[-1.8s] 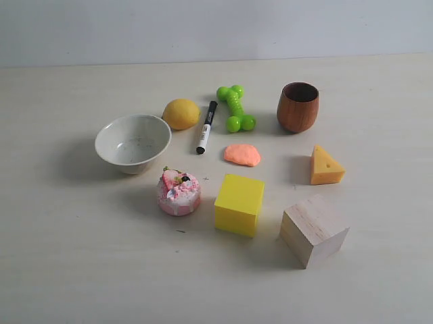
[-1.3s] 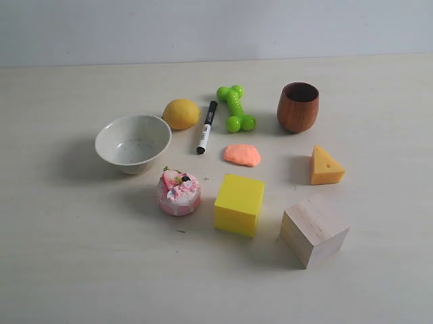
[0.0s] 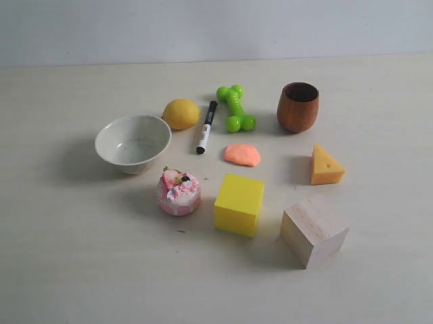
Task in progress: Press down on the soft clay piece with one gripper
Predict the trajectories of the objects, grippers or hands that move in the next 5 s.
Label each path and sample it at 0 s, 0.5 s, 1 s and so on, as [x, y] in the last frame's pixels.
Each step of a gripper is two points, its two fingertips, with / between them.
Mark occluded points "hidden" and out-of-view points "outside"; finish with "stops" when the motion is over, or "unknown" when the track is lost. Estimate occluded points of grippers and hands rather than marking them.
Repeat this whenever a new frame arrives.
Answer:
robot's right gripper: outside [338, 34]/[338, 34] [281, 111]/[281, 111] [244, 123]/[244, 123] [241, 152]/[241, 152] [241, 152]/[241, 152] [242, 158]/[243, 158] [242, 163]/[243, 163] stops

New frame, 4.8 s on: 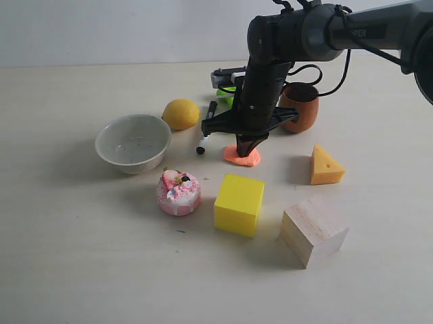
robot's right gripper: [243, 165]/[243, 165] [243, 165]/[243, 165] [242, 160]/[243, 160] [242, 157]/[243, 157] [245, 157]/[246, 157] [245, 152]/[245, 151] [251, 120]/[252, 120] [272, 41]/[272, 41] outside outside outside

